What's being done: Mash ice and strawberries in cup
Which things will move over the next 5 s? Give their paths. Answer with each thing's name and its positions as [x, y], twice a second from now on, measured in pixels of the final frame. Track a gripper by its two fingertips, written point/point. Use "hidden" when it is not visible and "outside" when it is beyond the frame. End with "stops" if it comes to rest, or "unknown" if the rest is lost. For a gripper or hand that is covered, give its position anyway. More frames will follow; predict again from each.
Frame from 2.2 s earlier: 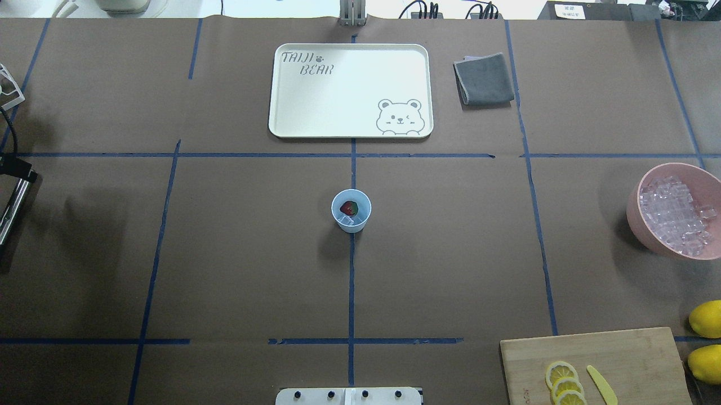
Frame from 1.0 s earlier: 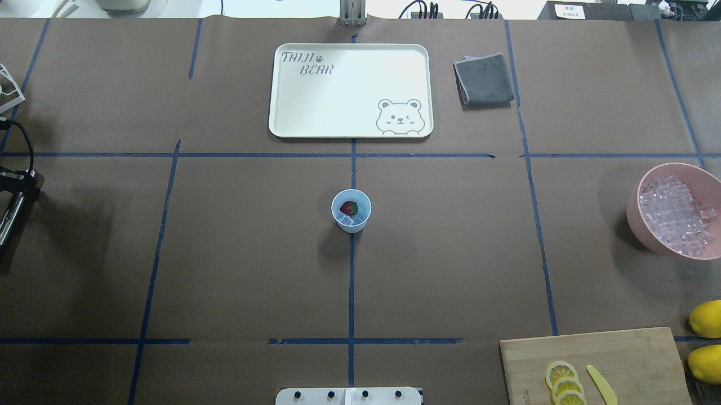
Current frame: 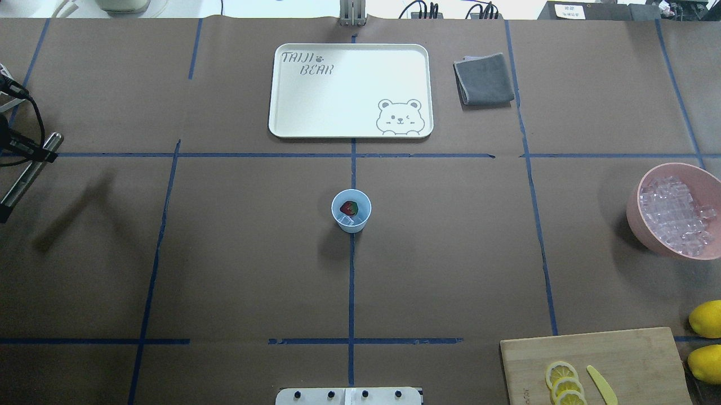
steel muddler with black tip: [29, 177] [74, 116] [127, 105] [200, 125] [281, 154] [344, 175] [348, 176] [350, 183] [351, 191] [352, 180] [356, 156]
robot's left gripper: [48, 151]/[58, 157] [95, 91]/[103, 100] [184, 81]/[190, 91] [263, 107]/[268, 121] [322, 128]/[328, 143] [346, 151]/[353, 166] [350, 150]/[356, 164] [353, 165]/[359, 179] [353, 173]/[359, 186] [354, 162]/[361, 175] [359, 128]/[367, 141]

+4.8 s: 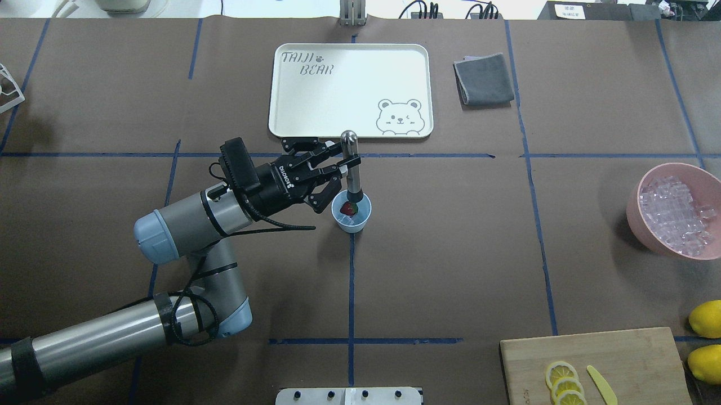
steel muddler with black tip: [353, 168] [358, 146] [348, 145] [273, 142] [198, 139] [109, 138] [25, 142] hidden hidden hidden [0, 233]
robot's left gripper: [354, 143]/[361, 156] [365, 119]/[374, 133] [361, 119]/[371, 132] [330, 126]/[340, 139] [252, 118]/[262, 131] [131, 108]/[142, 117] outside/[12, 134] outside outside outside/[5, 210] outside/[15, 215]

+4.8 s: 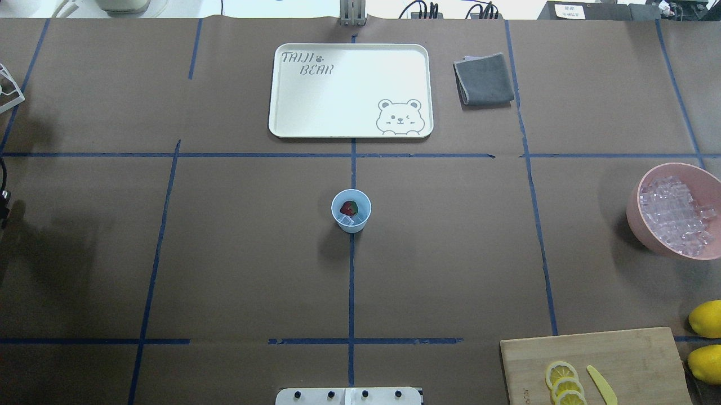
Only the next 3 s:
robot's left gripper: outside/[9, 214] outside/[19, 213] outside/[2, 193] outside outside stops

